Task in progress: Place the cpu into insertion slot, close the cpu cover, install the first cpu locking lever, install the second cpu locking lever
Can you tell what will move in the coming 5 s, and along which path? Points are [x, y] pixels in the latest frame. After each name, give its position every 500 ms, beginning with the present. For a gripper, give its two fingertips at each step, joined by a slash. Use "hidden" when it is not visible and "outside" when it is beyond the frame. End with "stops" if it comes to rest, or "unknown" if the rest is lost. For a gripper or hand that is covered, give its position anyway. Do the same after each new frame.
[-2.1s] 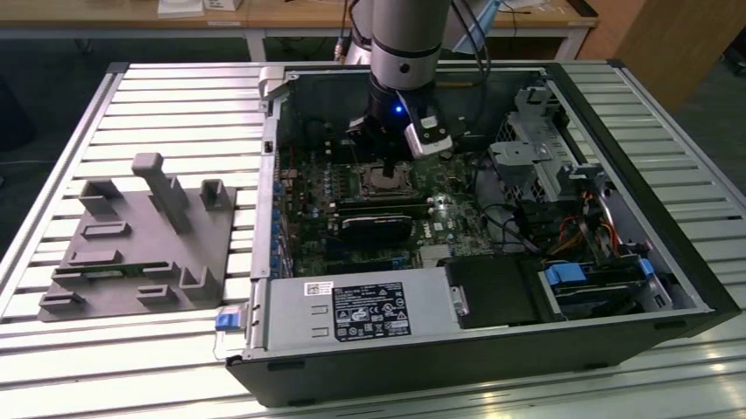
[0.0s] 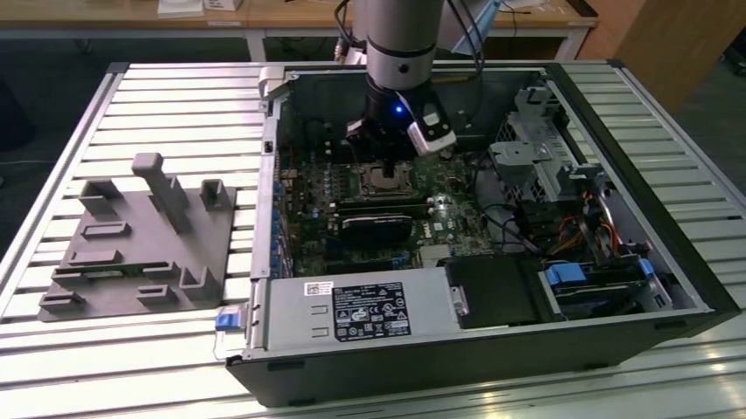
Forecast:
gripper: [388, 178]/[388, 178] [388, 177]/[388, 177] [388, 177]/[388, 177] [388, 177]/[387, 177] [383, 178]/[383, 178] [379, 177]/[378, 177] [379, 172]/[379, 172] [379, 168]/[379, 168] [373, 168]/[372, 168] [361, 169]/[360, 169] [353, 168]/[352, 168]

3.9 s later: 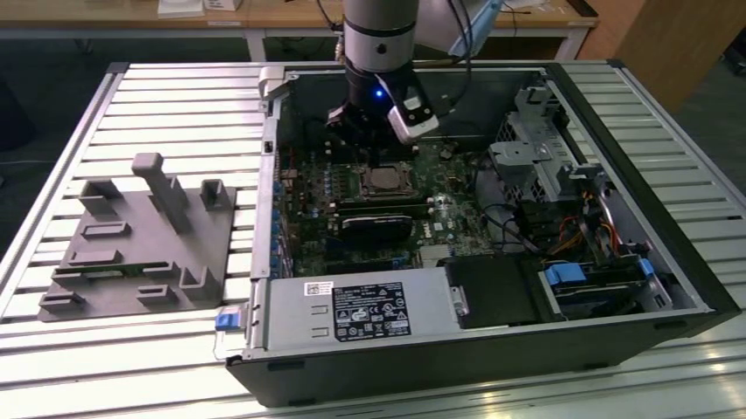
first metal CPU locking lever: [352, 149] [352, 149] [352, 149] [352, 149] [352, 149] [352, 149] [355, 148] [363, 150] [374, 152] stops
gripper: [375, 168]/[374, 168] [363, 169]/[362, 169] [354, 169]/[354, 169] [349, 163]/[349, 163] [345, 155]/[345, 155] [342, 148]/[342, 148] [343, 147]/[342, 147] [352, 146]/[351, 146] [362, 145]/[362, 145] stops

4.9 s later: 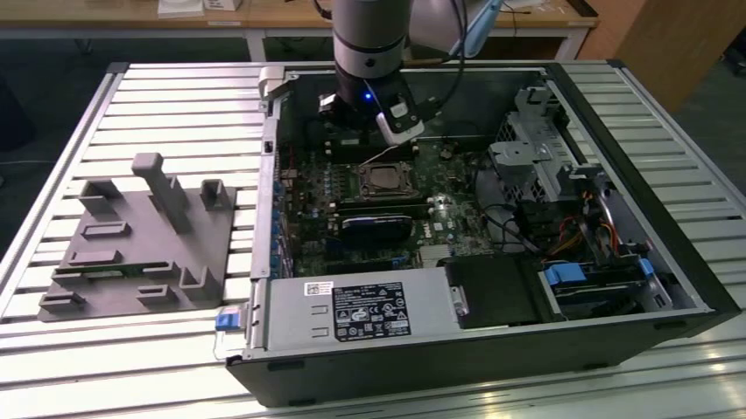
gripper: [365, 145]/[365, 145] [370, 146]/[370, 146] [373, 148]/[373, 148] [376, 149]/[376, 149] [378, 149]/[378, 149] [380, 150]/[379, 150] [381, 152]/[380, 152] [383, 153]/[383, 153] stops

